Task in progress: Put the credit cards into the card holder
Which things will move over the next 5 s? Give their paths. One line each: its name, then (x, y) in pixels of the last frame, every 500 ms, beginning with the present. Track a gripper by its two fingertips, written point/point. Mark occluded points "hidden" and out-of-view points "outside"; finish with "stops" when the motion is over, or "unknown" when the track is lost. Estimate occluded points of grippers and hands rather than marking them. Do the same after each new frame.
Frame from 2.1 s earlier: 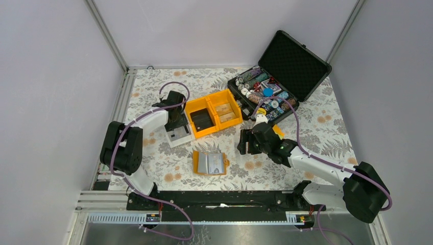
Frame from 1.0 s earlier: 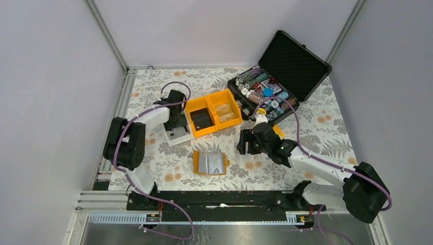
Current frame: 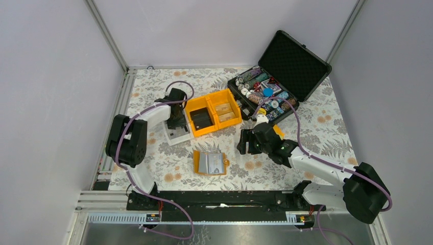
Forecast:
orange two-compartment bin: (213, 113) (213, 113) (213, 113) (212, 113) (218, 122) (223, 131) (234, 139) (246, 144) (252, 146) stops
white bin: (176, 125) (176, 125) (176, 125) (177, 125) (180, 128) (183, 132) (192, 134) (204, 134) (211, 134) (212, 133) (214, 132)
silver credit card: (177, 131) (177, 129) (177, 128) (177, 127) (180, 131) (184, 135) (192, 137) (204, 137) (211, 137) stops
robot's left gripper: (175, 128)/(182, 127) (175, 119)/(183, 117) (155, 120)/(166, 115) (164, 124)/(166, 124) (161, 125)/(164, 124) (166, 130)/(168, 130) (187, 126)/(189, 126) (205, 124)/(208, 124) (193, 114)/(203, 114) (191, 129)/(202, 127) (197, 127)/(203, 127)
robot's right gripper: (238, 147)/(251, 145) (238, 142)/(251, 140) (218, 128)/(229, 125) (195, 132)/(204, 126) (188, 131)/(195, 122) (195, 133)/(203, 124) (199, 135)/(207, 126) (213, 133)/(222, 124) (213, 128)/(219, 122) (214, 129)/(219, 124) (214, 130)/(218, 126)

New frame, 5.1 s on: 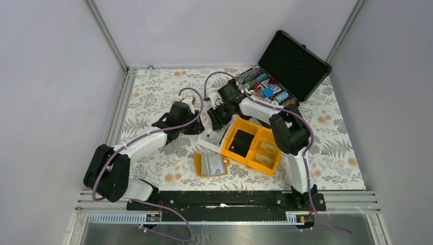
robot's right gripper: (214, 130)/(218, 126) (213, 133)/(216, 129) (214, 130)/(219, 126) (217, 131)/(223, 125) (218, 131)/(225, 124) (217, 136)/(221, 132) (217, 135)/(222, 130) (220, 130)/(225, 123) (221, 128)/(226, 121) (220, 125)/(225, 119) (223, 121)/(228, 116)

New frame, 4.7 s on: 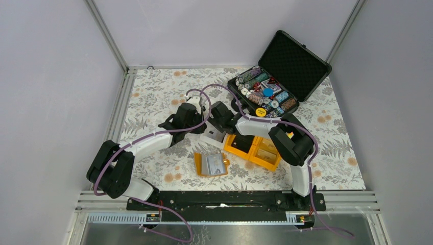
robot's right gripper: (221, 124)/(226, 118) (223, 122)/(228, 116) (221, 125)/(226, 119) (220, 124)/(224, 119) (220, 122)/(224, 117) (221, 123)/(226, 117) (222, 123)/(227, 115) (222, 122)/(226, 117) (223, 121)/(224, 119) (228, 114)/(228, 113) (228, 113)/(228, 113)

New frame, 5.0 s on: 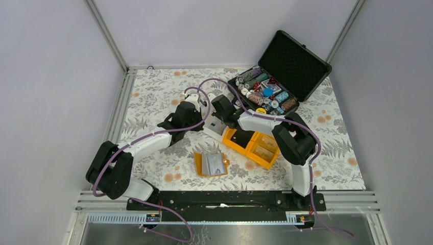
robot's right gripper: (228, 113)/(228, 113) (224, 109)/(224, 109) (225, 107)/(225, 107) (224, 113)/(224, 113) (223, 114)/(224, 113) (221, 116)/(224, 113) (218, 119)/(224, 115) (218, 121)/(227, 114) (217, 121)/(224, 117) (216, 125)/(220, 123) (221, 124)/(227, 120)

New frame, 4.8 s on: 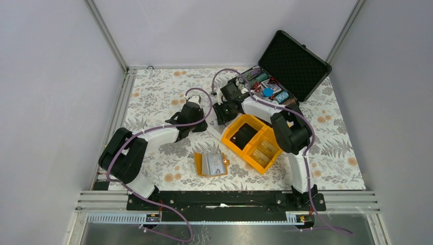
robot's left gripper: (204, 125)/(207, 125) (205, 120)/(212, 119) stops
robot's right gripper: (219, 124)/(224, 121) (223, 120)/(228, 116) (224, 118)/(230, 113) (224, 120)/(230, 115) (226, 118)/(230, 114) stops

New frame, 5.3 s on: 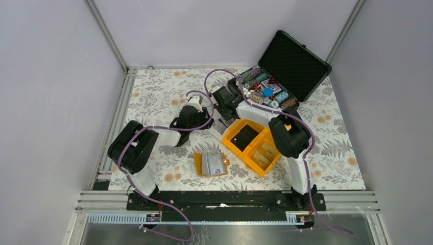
silver credit card: (224, 122) (226, 120) (226, 120) (226, 119) (227, 117) (226, 111) (221, 110) stops
robot's left gripper: (208, 119)/(213, 119) (208, 119)/(213, 119) (208, 119)/(213, 119) (205, 117)/(214, 116) (203, 110)/(215, 109) (209, 117)/(219, 116) (214, 116)/(220, 118) (222, 119)/(222, 119) (222, 118)/(222, 118) (221, 120)/(222, 120) (221, 122)/(222, 122)
robot's right gripper: (228, 116)/(231, 114) (231, 109)/(232, 109) (234, 109)/(235, 109) (232, 106)/(232, 106) (233, 107)/(233, 107) (230, 108)/(230, 108) (225, 107)/(225, 107) (225, 108)/(225, 108) (230, 112)/(235, 109) (226, 112)/(232, 109) (222, 104)/(225, 102)

